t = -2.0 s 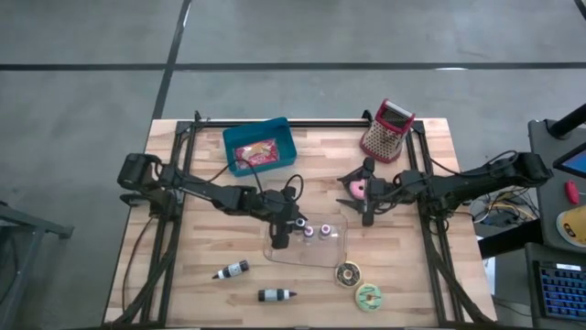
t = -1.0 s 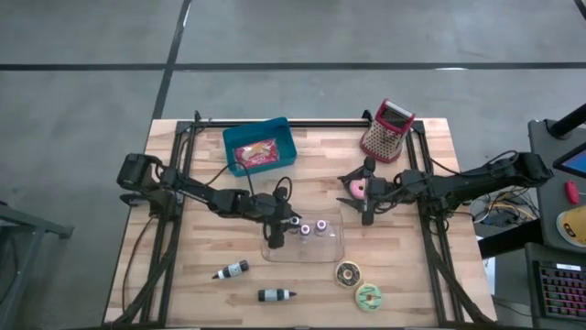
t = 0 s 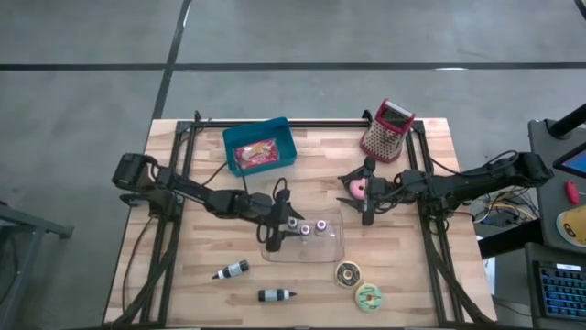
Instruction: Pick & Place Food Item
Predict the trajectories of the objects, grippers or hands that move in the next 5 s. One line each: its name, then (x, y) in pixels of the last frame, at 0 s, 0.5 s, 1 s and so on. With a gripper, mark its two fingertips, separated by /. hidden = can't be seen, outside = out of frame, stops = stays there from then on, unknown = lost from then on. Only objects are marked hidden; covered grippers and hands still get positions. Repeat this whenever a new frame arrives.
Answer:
robot's left gripper: (304, 220)/(301, 235) (298, 207)/(296, 223) (281, 196)/(280, 213) (268, 194)/(268, 210) (268, 194)/(268, 210) (250, 210)/(250, 225) (228, 232)/(229, 247) (218, 257)/(219, 271) (217, 266)/(220, 279) (220, 267)/(223, 280) (222, 266)/(226, 279)

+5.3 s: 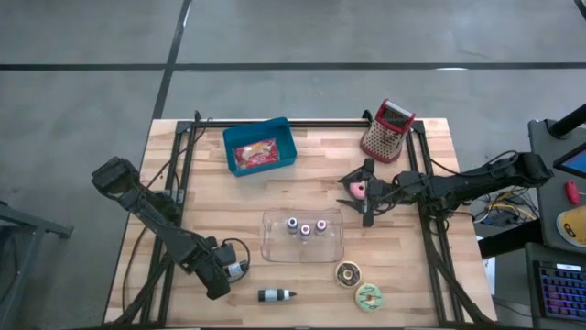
dark bottle with white cap: (233, 270) (233, 270) (233, 270) (233, 270) hidden hidden (241, 230) (276, 217) (283, 214) (289, 212) (293, 210)
robot's left gripper: (222, 266)/(226, 279) (223, 266)/(226, 279) (223, 267)/(227, 280) (223, 273)/(225, 279) (212, 273)/(214, 279) (204, 248)/(206, 255) (228, 220)/(230, 228) (264, 213)/(264, 221) (272, 209)/(273, 216) (279, 205)/(279, 213) (283, 204)/(283, 211)
robot's right gripper: (336, 199)/(337, 182) (336, 199)/(337, 182) (336, 199)/(337, 182) (336, 199)/(337, 182) (336, 199)/(337, 182) (337, 203)/(336, 186) (329, 218)/(325, 201) (311, 222)/(307, 205) (306, 221)/(303, 204) stops

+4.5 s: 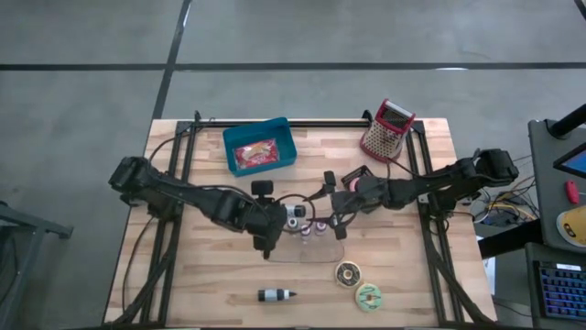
dark bottle with white cap: (289, 212) (293, 210) (294, 210) (294, 210) (295, 205) (295, 200) (295, 196) (292, 195) (283, 194) (287, 197) (288, 197)
robot's left gripper: (279, 205)/(279, 213) (283, 204)/(283, 211) (285, 204)/(285, 211) (283, 204)/(283, 212) (283, 204)/(283, 211) (274, 183)/(277, 199) (268, 182)/(273, 199) (264, 185)/(267, 204) (283, 188)/(285, 208) (287, 190)/(290, 210) (288, 193)/(290, 205)
robot's right gripper: (306, 219)/(303, 202) (305, 218)/(303, 201) (301, 219)/(298, 203) (296, 218)/(294, 205) (296, 216)/(294, 207) (297, 217)/(296, 209) (311, 197)/(311, 188) (306, 199)/(305, 189) (293, 201)/(293, 191) (296, 202)/(296, 192) (299, 203)/(298, 193)

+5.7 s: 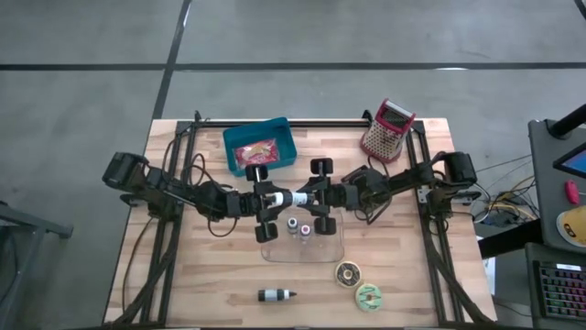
dark bottle with white cap: (289, 198) (287, 197) (284, 196) (285, 208) (286, 222) (287, 231) stops
robot's left gripper: (289, 193)/(291, 204) (292, 196)/(294, 206) (288, 190)/(288, 199) (284, 203)/(283, 211) (287, 220)/(287, 228) (289, 228)/(288, 235) stops
robot's right gripper: (298, 203)/(298, 193) (287, 207)/(286, 184) (314, 205)/(312, 186) (330, 210)/(328, 192) (318, 230)/(315, 213) (302, 240)/(297, 223) (295, 239)/(291, 224) (290, 236)/(287, 221) (290, 235)/(287, 223) stops

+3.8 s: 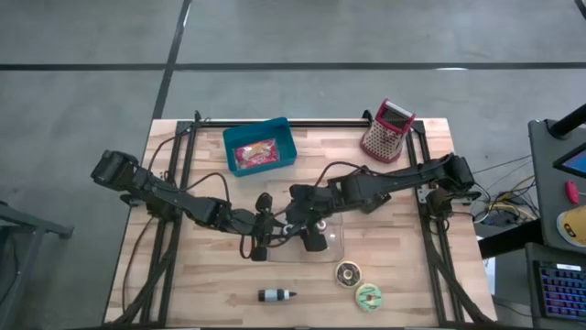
robot's left gripper: (288, 229)/(287, 235) (288, 229)/(287, 235) (288, 229)/(288, 235) (289, 228)/(289, 235) (289, 228)/(288, 238) (286, 232)/(284, 243) (280, 230)/(277, 242) (272, 226)/(270, 237) stops
robot's right gripper: (290, 235)/(287, 221) (289, 237)/(286, 226) (289, 234)/(287, 228) (290, 234)/(288, 228) (291, 235)/(289, 229) (296, 238)/(294, 232) (306, 242)/(305, 237) (321, 243)/(319, 238) (332, 243)/(330, 238) stops

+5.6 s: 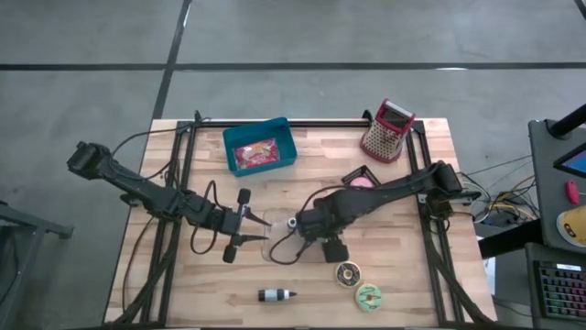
robot's left gripper: (272, 227)/(269, 238) (267, 231)/(264, 242) (256, 244)/(252, 254) stops
robot's right gripper: (327, 246)/(323, 231) (316, 243)/(312, 227) (322, 240)/(320, 223) (340, 281)/(338, 263) (350, 297)/(349, 280) (353, 292)/(354, 276) (348, 297)/(349, 276) (346, 297)/(348, 277) (345, 296)/(346, 278) (346, 292)/(347, 286) (347, 290)/(347, 290)

